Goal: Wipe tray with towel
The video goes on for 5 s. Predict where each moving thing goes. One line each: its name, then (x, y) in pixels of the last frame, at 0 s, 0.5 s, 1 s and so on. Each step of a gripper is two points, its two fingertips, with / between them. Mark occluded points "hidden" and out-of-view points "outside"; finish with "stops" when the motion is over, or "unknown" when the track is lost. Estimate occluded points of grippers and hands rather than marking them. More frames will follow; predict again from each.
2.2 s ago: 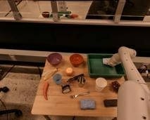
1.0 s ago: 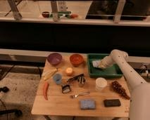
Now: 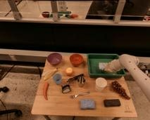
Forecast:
small white towel: (103, 66) (106, 66) (109, 67) (109, 64) (109, 61) (105, 61) (101, 61) (99, 64) (97, 66) (101, 66) (106, 66)
robot's right gripper: (105, 69)/(106, 67) (109, 68)/(110, 67) (111, 69)/(111, 68) (111, 67)/(112, 66) (111, 63)/(111, 62) (109, 63)/(110, 62) (102, 63)/(102, 62) (99, 64)/(99, 62) (100, 68)/(100, 67) (101, 69)/(102, 68) (108, 68)/(108, 67)

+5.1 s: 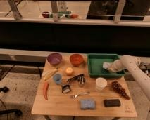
small white towel: (107, 66) (107, 64) (108, 62) (106, 61) (101, 61) (99, 64) (100, 64) (102, 64) (103, 63) stops
robot's right gripper: (109, 68)/(109, 67) (111, 68)/(112, 67) (109, 64)/(110, 63) (109, 63)/(109, 62) (102, 63)/(102, 62) (100, 65)/(100, 64) (101, 68)/(101, 66) (104, 66)/(104, 65) (106, 65)/(106, 64) (106, 65)/(106, 64) (105, 69)/(107, 61)

